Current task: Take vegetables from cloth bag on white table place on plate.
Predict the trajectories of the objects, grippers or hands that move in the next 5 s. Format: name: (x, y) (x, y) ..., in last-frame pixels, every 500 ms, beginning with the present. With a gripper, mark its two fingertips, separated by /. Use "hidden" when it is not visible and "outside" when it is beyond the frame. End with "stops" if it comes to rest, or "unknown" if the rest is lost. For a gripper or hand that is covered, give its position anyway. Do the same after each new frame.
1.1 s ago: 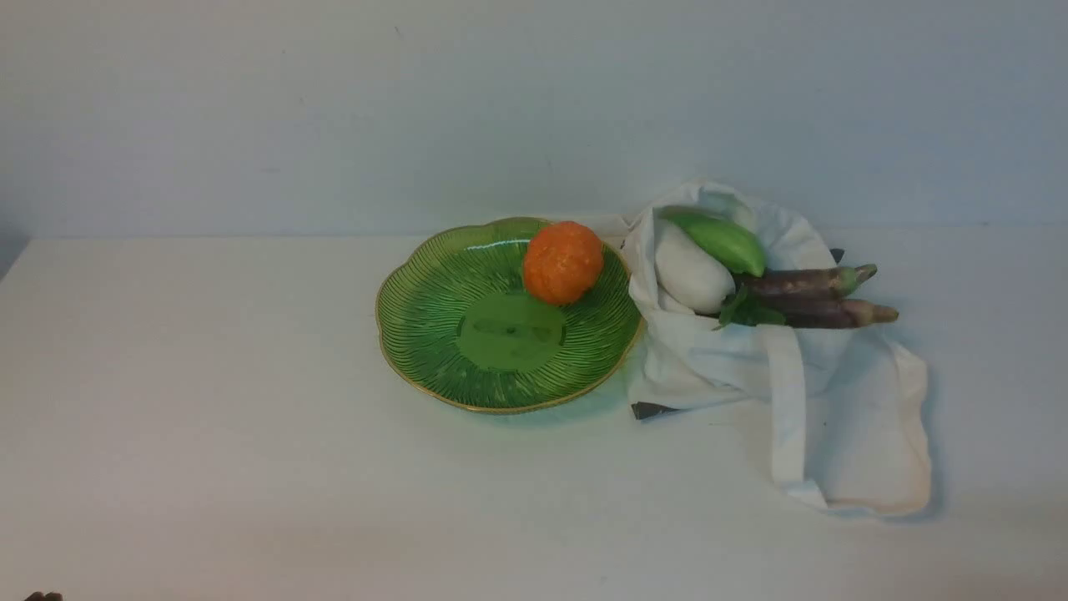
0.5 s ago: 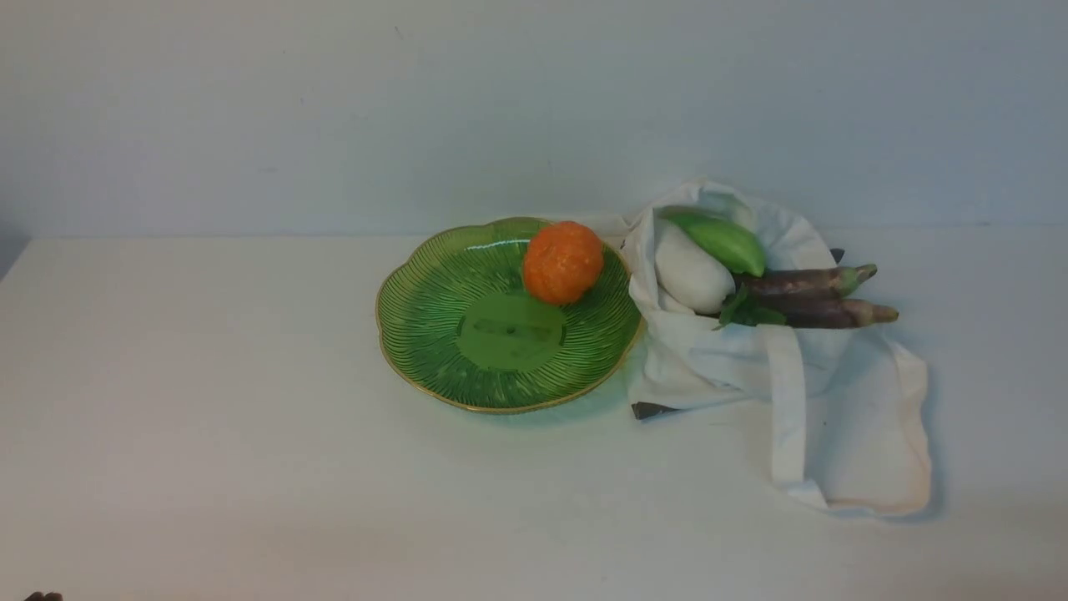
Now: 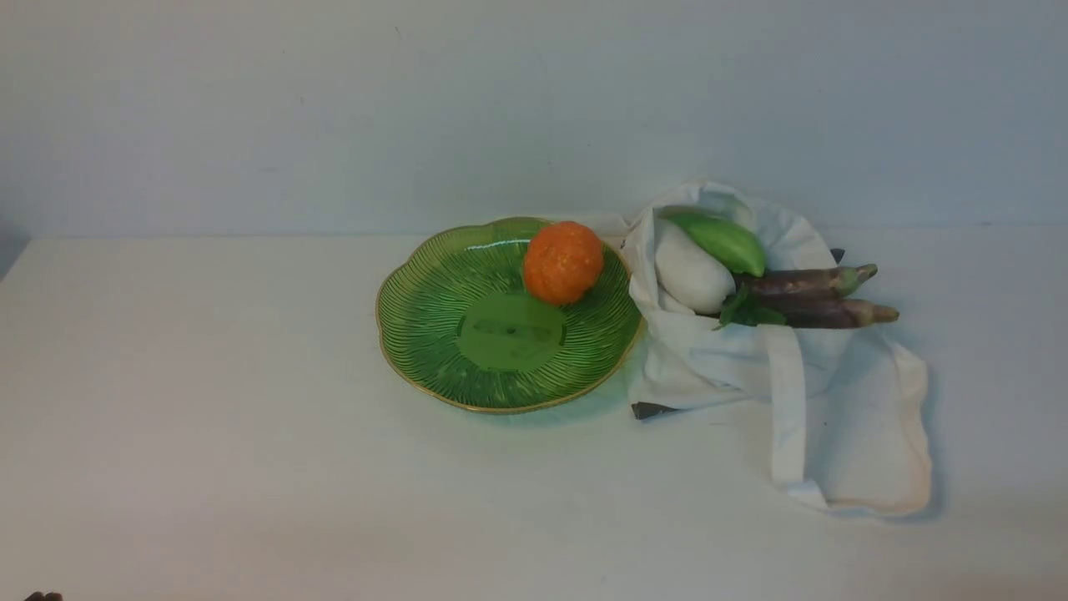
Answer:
white radish with green leaves: (703, 275) (703, 275) (703, 275) (703, 275) (702, 276) (708, 269) (764, 250) (819, 268) (732, 293) (584, 296) (543, 331)
white cloth bag: (754, 331) (754, 331) (754, 331) (754, 331) (754, 331) (750, 328) (751, 304) (754, 280) stops
robot's right gripper: outside outside outside (961, 367)/(963, 366) (716, 284)/(748, 276) (654, 307)/(692, 297) (727, 170)/(772, 159) (770, 318)/(816, 307) (731, 274)/(782, 277) (519, 318)/(562, 303) (509, 324)/(574, 296)

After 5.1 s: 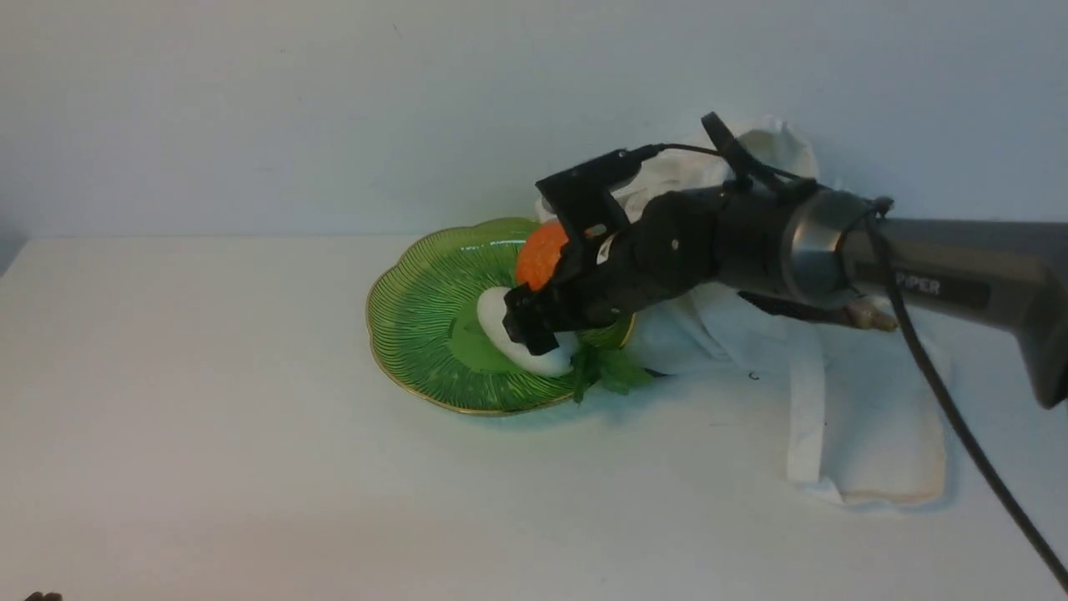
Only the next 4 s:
robot's right gripper: (516, 324)/(581, 292) (660, 120)/(678, 108) (1010, 312)/(1010, 312) (1020, 395)/(1020, 395) (1031, 375)/(1031, 375) (1059, 502)/(1059, 502) outside stops

